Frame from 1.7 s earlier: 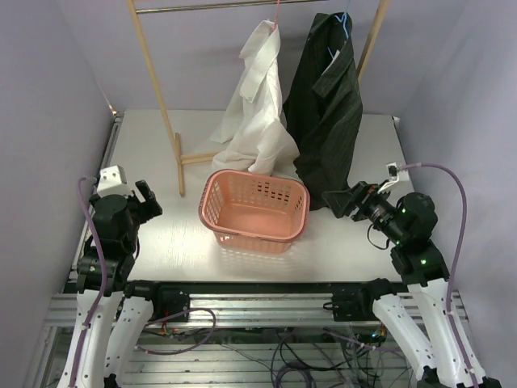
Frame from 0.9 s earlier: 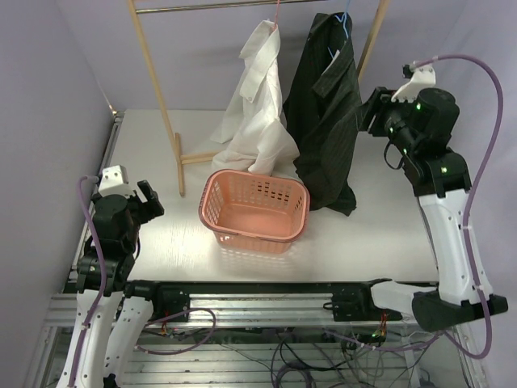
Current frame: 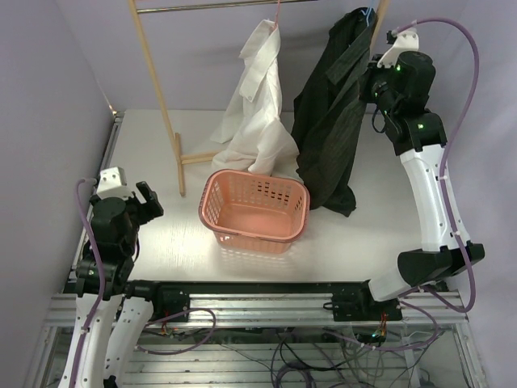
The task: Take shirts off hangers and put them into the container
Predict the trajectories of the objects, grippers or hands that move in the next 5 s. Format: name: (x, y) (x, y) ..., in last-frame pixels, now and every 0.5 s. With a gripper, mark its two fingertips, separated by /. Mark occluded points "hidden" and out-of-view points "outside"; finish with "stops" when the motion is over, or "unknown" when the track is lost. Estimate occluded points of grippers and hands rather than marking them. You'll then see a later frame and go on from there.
dark pinstriped shirt: (332, 110) (336, 111) (347, 117) (347, 154) (345, 177) (345, 188) (348, 191) (351, 193) (361, 174) (360, 164) (356, 160)
blue wire hanger: (357, 44) (361, 44) (374, 46) (346, 96) (335, 129) (333, 146) (334, 148) (335, 150) (348, 129) (342, 113) (335, 109)
robot's left gripper: (125, 200)/(154, 191) (125, 197)/(157, 189) (149, 184)/(177, 184) (191, 130)/(210, 142) (280, 120)/(300, 142) (279, 112)/(301, 139) (295, 114)/(314, 143) (301, 134)/(302, 135) (310, 108)/(311, 109) (302, 99)/(303, 100) (294, 100)/(296, 101)
robot's right gripper: (361, 76)/(361, 76) (372, 63)/(372, 63) (397, 66)/(397, 66) (384, 144)/(384, 144) (384, 178)/(384, 178) (390, 208)/(390, 208) (383, 210)/(383, 210) (379, 188)/(393, 182) (413, 148)/(440, 149) (388, 158)/(413, 155) (354, 176)/(374, 171)

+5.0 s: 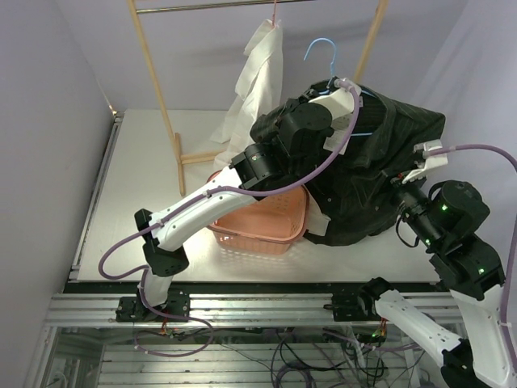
dark pinstriped shirt: (355, 160) (355, 170) (354, 180) (354, 187) (354, 186) (345, 198) (343, 209) (343, 211) (341, 209) stops
blue wire hanger: (334, 108) (326, 122) (318, 136) (312, 149) (311, 156) (319, 156) (353, 153) (361, 169) (351, 158) (348, 155) (345, 160)
robot's left gripper: (294, 101)/(295, 102) (293, 107)/(295, 108) (282, 125)/(283, 126) (268, 137)/(270, 138) (269, 144)/(271, 145) (282, 139)/(283, 140) (322, 132)/(323, 133) (330, 141)/(331, 143) (326, 134)/(327, 135) (324, 133)/(325, 135) (320, 134)/(321, 136)
robot's right gripper: (354, 174)/(374, 170) (352, 163)/(366, 162) (399, 149)/(399, 149) (438, 153)/(438, 153) (450, 127)/(450, 127) (416, 127)/(444, 133) (418, 153)/(434, 152) (397, 168)/(409, 166) (398, 176)/(407, 174) stops

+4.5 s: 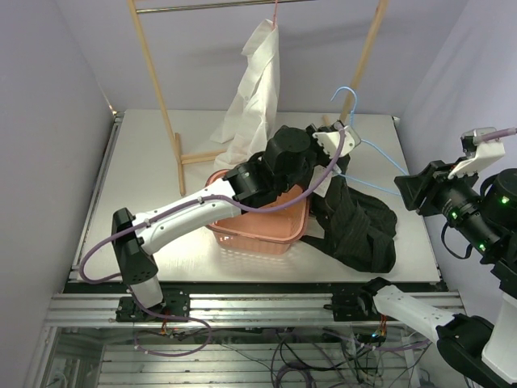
blue wire hanger: (347, 155) (344, 161) (342, 167) (339, 171) (338, 168) (337, 164) (376, 154) (391, 144) (375, 120) (347, 70) (355, 49)
robot's left gripper: (323, 133)/(324, 135) (320, 135)/(321, 136) (318, 141)/(319, 142) (312, 147)/(313, 148) (310, 144)/(311, 145) (308, 140)/(309, 141) (338, 115)/(352, 136) (303, 128)/(329, 153) (220, 142)/(221, 143) (126, 172)/(158, 175) (126, 188)/(155, 189)
robot's right gripper: (397, 175)/(408, 174) (397, 174)/(407, 173) (389, 175)/(399, 172) (377, 181)/(387, 178) (378, 183)/(385, 180) (380, 183)/(380, 183) (405, 176)/(405, 176) (408, 170)/(408, 170) (389, 144)/(389, 144) (360, 96)/(360, 96) (373, 72)/(373, 72)

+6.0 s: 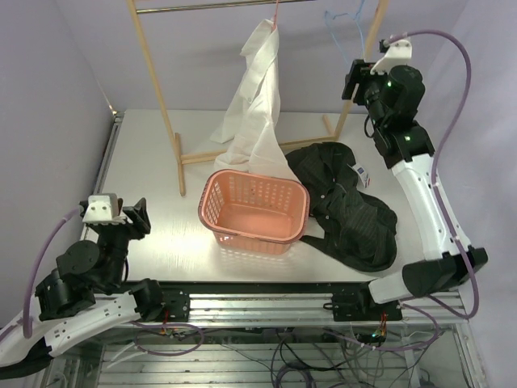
dark pinstriped shirt: (347, 207) (347, 207) (347, 207) (344, 203) (353, 209) (371, 192) (389, 160) (390, 118) (360, 84) (345, 83) (310, 86)
robot's right gripper: (349, 75)/(372, 76) (350, 152)/(374, 156) (321, 195)/(347, 202) (321, 202)/(333, 206) (345, 205)/(345, 205) (388, 160)/(388, 160) (436, 113)/(436, 113) (421, 70)/(421, 70) outside outside outside

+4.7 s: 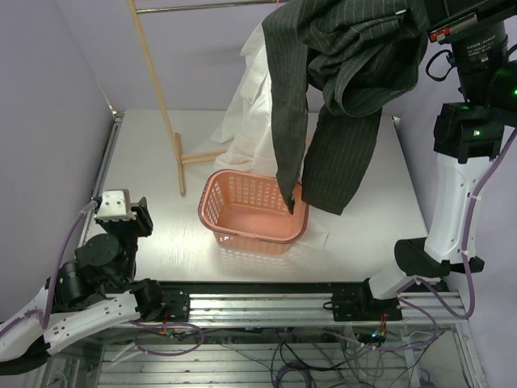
dark pinstriped shirt: (338, 82) (285, 89) (255, 93) (268, 130) (263, 155) (257, 175) (255, 188) (252, 198) (245, 204) (248, 204) (271, 207)
pink plastic basket: (254, 211) (254, 211) (254, 211) (254, 211) (254, 211) (254, 211) (254, 211) (252, 212) (245, 217) stops
robot's left gripper: (128, 197)/(145, 196) (131, 197)/(148, 195) (130, 197)/(146, 195) (131, 197)/(147, 195) (156, 186)/(172, 186) (140, 188)/(155, 187) (154, 188)/(169, 188) (152, 188)/(167, 188) (149, 187)/(170, 186) (160, 173)/(195, 175) (205, 143)/(237, 147)
robot's right gripper: outside outside (272, 7)/(272, 7) (280, 82)/(280, 82) (270, 150)/(270, 150) (259, 184)/(259, 184) (254, 211)/(254, 211) (245, 227)/(245, 227) (233, 236)/(241, 229) (249, 200)/(269, 188) (288, 202)/(308, 192)

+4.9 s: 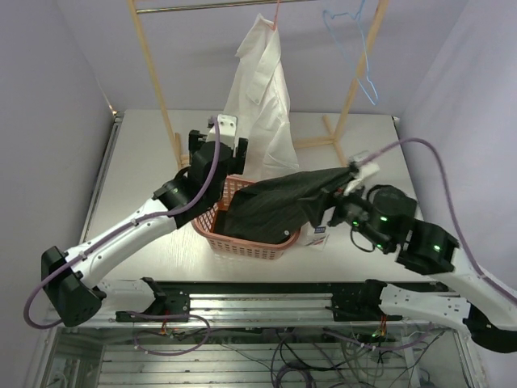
dark pinstriped shirt: (273, 206) (255, 211) (251, 210) (256, 209) (257, 209) (257, 209) (252, 210) (244, 212) stops
robot's left gripper: (205, 143)/(237, 148) (152, 144)/(187, 142) (185, 157)/(218, 163) (225, 144)/(255, 154) (276, 157)/(288, 163) (272, 182)/(272, 182) (262, 200)/(263, 201) (238, 211)/(238, 211) (230, 202)/(242, 207) (207, 168)/(210, 169) (184, 173)/(199, 175)
robot's right gripper: (297, 199)/(318, 189) (230, 217)/(246, 203) (251, 219)/(267, 200) (273, 219)/(294, 203) (348, 205)/(353, 204) (336, 206)/(342, 204) (332, 205)/(339, 204) (329, 206)/(336, 205) (322, 206)/(332, 203) (294, 163)/(310, 159) (289, 89)/(306, 85)

